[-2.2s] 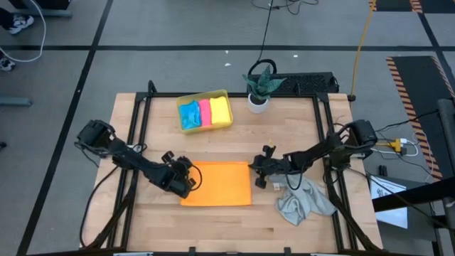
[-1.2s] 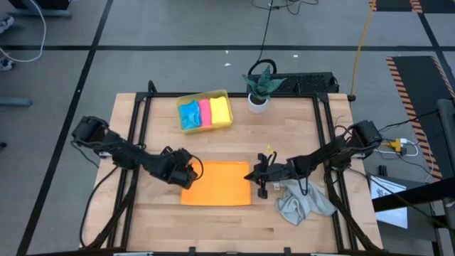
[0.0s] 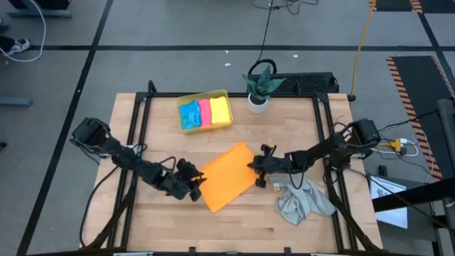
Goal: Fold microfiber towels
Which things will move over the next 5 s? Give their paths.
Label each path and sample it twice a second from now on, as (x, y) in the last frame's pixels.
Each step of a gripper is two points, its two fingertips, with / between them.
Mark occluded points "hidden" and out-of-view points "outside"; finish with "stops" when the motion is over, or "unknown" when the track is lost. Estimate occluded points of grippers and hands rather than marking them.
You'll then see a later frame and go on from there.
orange microfiber towel: (227, 177) (225, 179) (224, 181) (224, 181) (224, 183) (224, 191) (223, 194) (222, 189) (219, 178) stops
robot's left gripper: (204, 174)/(206, 179) (204, 178)/(206, 182) (205, 193)/(206, 198) (214, 162)/(217, 167) (217, 151)/(220, 155) (212, 165)/(215, 169) (209, 156)/(213, 159) (213, 159)/(215, 163) (213, 149)/(216, 153) (218, 179)/(218, 185) (196, 171)/(198, 176)
robot's right gripper: (247, 164)/(247, 164) (250, 179)/(250, 179) (246, 171)/(246, 171) (244, 167)/(244, 167) (244, 171)/(244, 171) (246, 166)/(246, 166) (244, 167)/(244, 167) (241, 169)/(241, 169) (241, 163)/(241, 163) (240, 182)/(240, 182) (239, 183)/(239, 183)

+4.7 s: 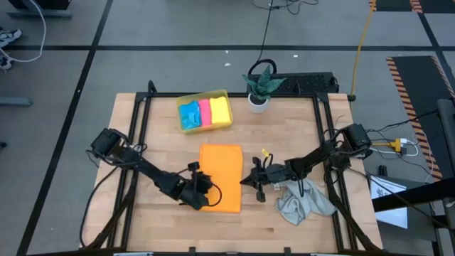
orange microfiber towel: (219, 178) (220, 178) (225, 174) (228, 170) (231, 167) (233, 165) (233, 165) (230, 167) stops
robot's left gripper: (212, 176)/(213, 181) (190, 178)/(191, 183) (199, 194)/(200, 200) (215, 198)/(215, 204) (226, 194)/(224, 200) (225, 193)/(223, 198) (224, 195)/(224, 195) (220, 194)/(220, 195) (219, 195)/(219, 195) (220, 193)/(218, 199) (218, 195)/(217, 199)
robot's right gripper: (240, 183)/(240, 183) (238, 181)/(238, 181) (242, 165)/(242, 165) (248, 161)/(248, 161) (252, 171)/(252, 171) stops

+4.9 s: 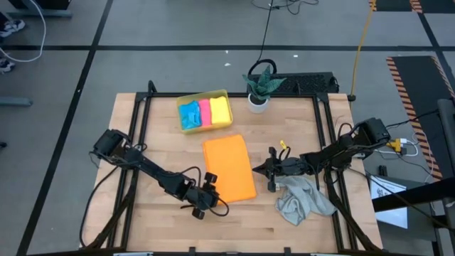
robot's left gripper: (219, 195)/(217, 200) (217, 194)/(217, 195) (215, 199)/(215, 199) (213, 195)/(210, 202) (213, 193)/(211, 201) (212, 195)/(211, 199) (209, 194)/(208, 197) (204, 196)/(203, 200) (210, 206)/(209, 210) (216, 169)/(216, 172) (203, 152)/(204, 155)
robot's right gripper: (252, 170)/(252, 170) (252, 170)/(252, 170) (252, 170)/(252, 170) (252, 170)/(252, 170) (242, 178)/(242, 178) (241, 173)/(241, 173) (245, 170)/(245, 170) (238, 158)/(238, 158) (242, 155)/(242, 155) stops

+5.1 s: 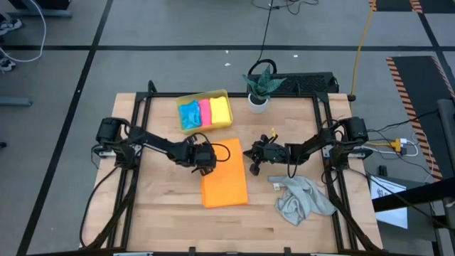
orange microfiber towel: (223, 173) (221, 172) (221, 172) (220, 172) (220, 172) (220, 172) (220, 172) (221, 178) (221, 184) (222, 188) (224, 189)
robot's left gripper: (202, 151)/(203, 154) (200, 151)/(202, 154) (200, 151)/(202, 154) (206, 169)/(206, 172) (213, 203)/(211, 208) (211, 200)/(207, 211) (208, 204)/(207, 206) (208, 204)/(207, 205) (207, 221)/(207, 221) (202, 199)/(202, 200) (206, 199)/(206, 199)
robot's right gripper: (243, 153)/(243, 153) (236, 185)/(236, 185) (242, 197)/(242, 197) (244, 199)/(244, 199) (246, 200)/(246, 200) (247, 200)/(247, 200) (248, 203)/(245, 197) (245, 199)/(244, 196) (251, 215)/(251, 214) (241, 188)/(241, 188) (244, 192)/(244, 192)

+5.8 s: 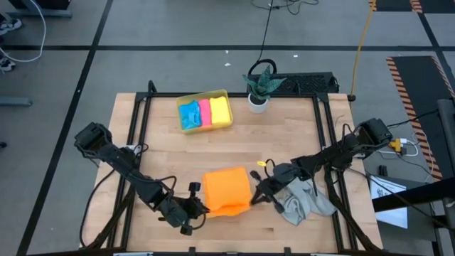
orange microfiber towel: (227, 191) (228, 193) (236, 205) (235, 204) (230, 198) (229, 198) (229, 198) (229, 198) (229, 197) stops
robot's left gripper: (210, 211)/(210, 212) (209, 217)/(209, 218) (210, 219)/(209, 219) (219, 190)/(219, 191) (213, 165)/(213, 165) (213, 176)/(213, 177) (214, 223)/(212, 227) (218, 227)/(211, 236) (222, 228)/(221, 228) (224, 218)/(224, 218) (224, 216)/(223, 217)
robot's right gripper: (249, 206)/(249, 205) (260, 216)/(259, 216) (263, 220)/(259, 216) (255, 203)/(254, 198) (248, 199)/(248, 198) (247, 199)/(246, 197) (250, 207)/(247, 201) (250, 207)/(248, 201) (253, 212)/(250, 206) (265, 223)/(259, 217) (259, 224)/(255, 221)

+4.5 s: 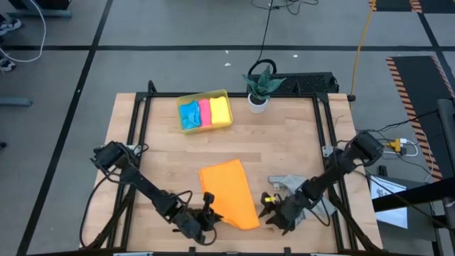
orange microfiber towel: (228, 195) (227, 194) (227, 194) (224, 191) (222, 187) (222, 185) stops
robot's left gripper: (224, 218)/(224, 218) (224, 216)/(223, 217) (222, 218)/(222, 218) (212, 213)/(212, 213) (204, 191)/(204, 192) (208, 185)/(209, 186) (209, 182)/(209, 183) (205, 178)/(206, 180) (205, 180)/(206, 182) (199, 173)/(204, 182) (229, 176)/(231, 186)
robot's right gripper: (265, 223)/(259, 217) (259, 224)/(255, 221) (256, 222)/(255, 222) (247, 213)/(247, 213) (237, 181)/(237, 181) (242, 189)/(242, 189) (242, 176)/(242, 176) (242, 169)/(242, 169) (241, 168)/(241, 168) (241, 166)/(243, 160) (246, 194)/(246, 189)

